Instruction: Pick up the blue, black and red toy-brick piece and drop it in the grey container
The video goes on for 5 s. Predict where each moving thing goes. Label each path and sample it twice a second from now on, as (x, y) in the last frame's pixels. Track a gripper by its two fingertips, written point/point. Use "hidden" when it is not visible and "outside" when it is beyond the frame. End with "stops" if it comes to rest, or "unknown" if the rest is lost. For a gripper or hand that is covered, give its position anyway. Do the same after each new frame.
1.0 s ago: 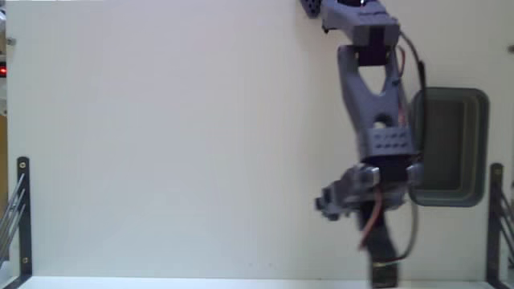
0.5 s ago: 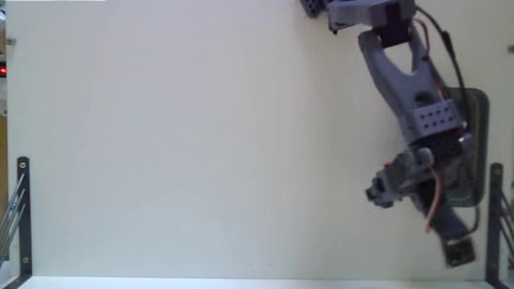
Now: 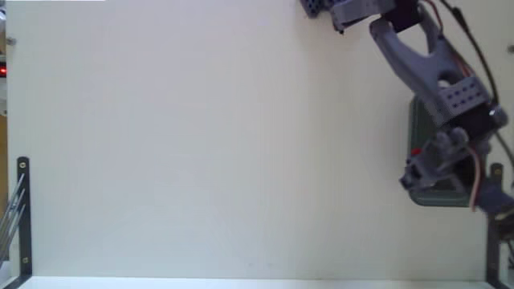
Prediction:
blue, black and red toy-brick piece: (423, 161) (438, 148) (440, 167) (443, 179) (451, 167) stops
gripper: (448, 175)/(437, 157) (465, 157)/(453, 140) (470, 156)/(457, 138) (473, 153)/(426, 92) (473, 153)/(426, 92) (466, 153)/(421, 92) (438, 153)/(402, 87) (404, 146)/(380, 77) (374, 133)/(362, 65) (354, 121)/(351, 55) (349, 117)/(348, 52)

